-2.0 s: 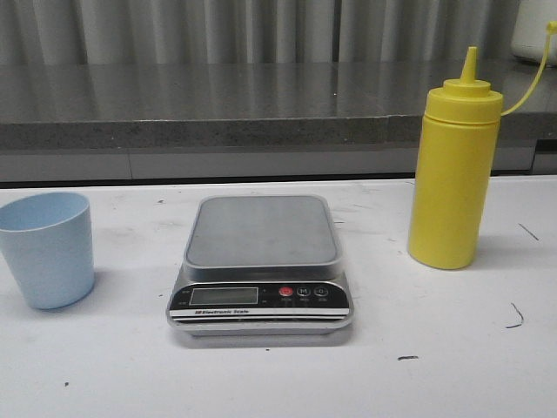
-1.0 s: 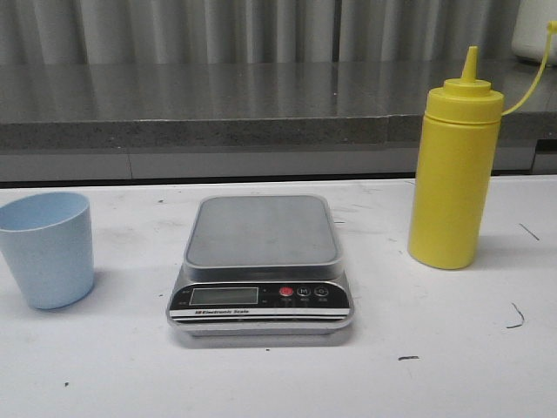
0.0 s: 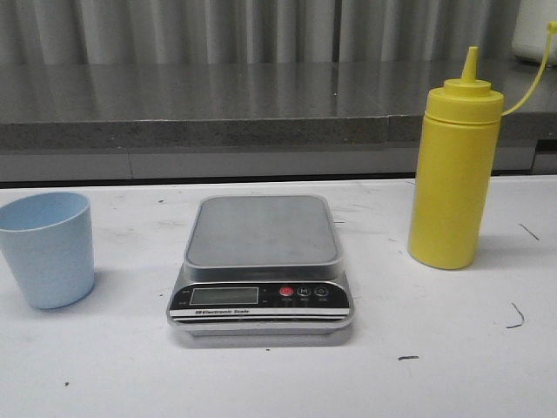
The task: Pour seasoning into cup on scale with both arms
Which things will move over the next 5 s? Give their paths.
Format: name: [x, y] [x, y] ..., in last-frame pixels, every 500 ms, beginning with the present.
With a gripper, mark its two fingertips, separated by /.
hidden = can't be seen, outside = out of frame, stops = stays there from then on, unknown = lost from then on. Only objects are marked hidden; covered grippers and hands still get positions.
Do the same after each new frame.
light blue plastic cup: [49, 249] [49, 249] [49, 249] [49, 249] [49, 249] [49, 249] [49, 249] [52, 244] [86, 176] [172, 117] [258, 171]
robot's left gripper: outside outside outside outside outside outside/[28, 202] outside/[35, 234] [18, 232]/[23, 232] [34, 162]/[37, 163] [165, 79]/[167, 79] [231, 155]/[233, 155]

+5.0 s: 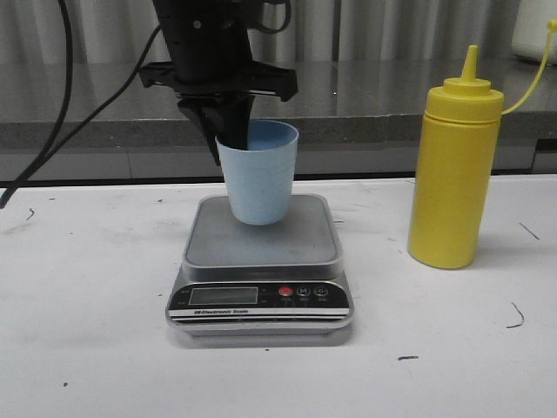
robot's left gripper: [231, 155]/[233, 156] [225, 162]/[244, 166] [207, 63]/[244, 65] outside outside stops
robot's right gripper: outside outside outside outside outside outside outside outside [548, 146]/outside [475, 184]/[544, 181] [437, 200]/[498, 197]

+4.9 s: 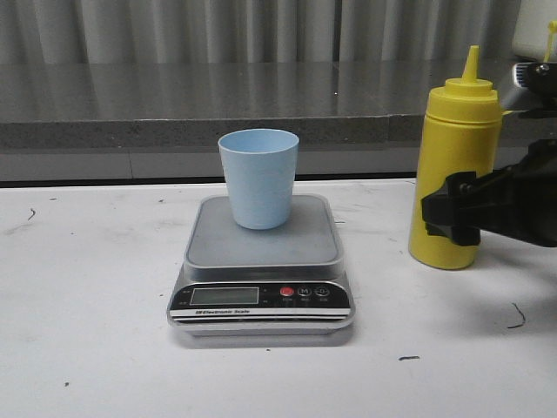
yellow squeeze bottle: [453, 170] [454, 169] [451, 164] [431, 147] [411, 129] [396, 102] [386, 67] [402, 83] [446, 85] [496, 66] [489, 102]
robot's right gripper: [444, 203]/[506, 200] [411, 187]/[468, 184] [420, 183]/[466, 180] [417, 77]/[454, 53] [398, 141]/[409, 99] [418, 135]/[412, 90] [408, 78]/[391, 33] [405, 111]/[404, 65] [481, 103]/[515, 69] [491, 60]/[540, 45] [445, 128]/[493, 121]

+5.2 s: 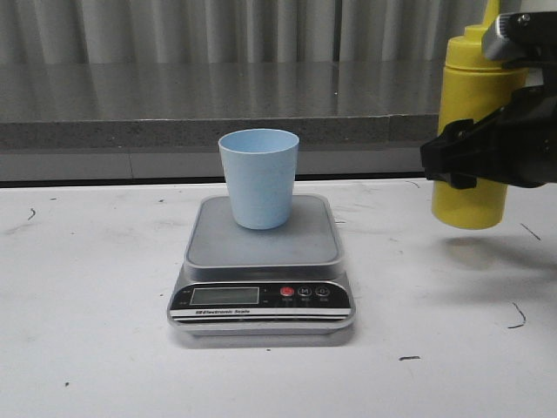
yellow squeeze bottle: [477, 125] [461, 154] [465, 162] stops
robot's right gripper: [437, 149]/[483, 144] [424, 173]/[468, 169] [420, 187]/[473, 182] [450, 195]/[511, 189] outside outside stops

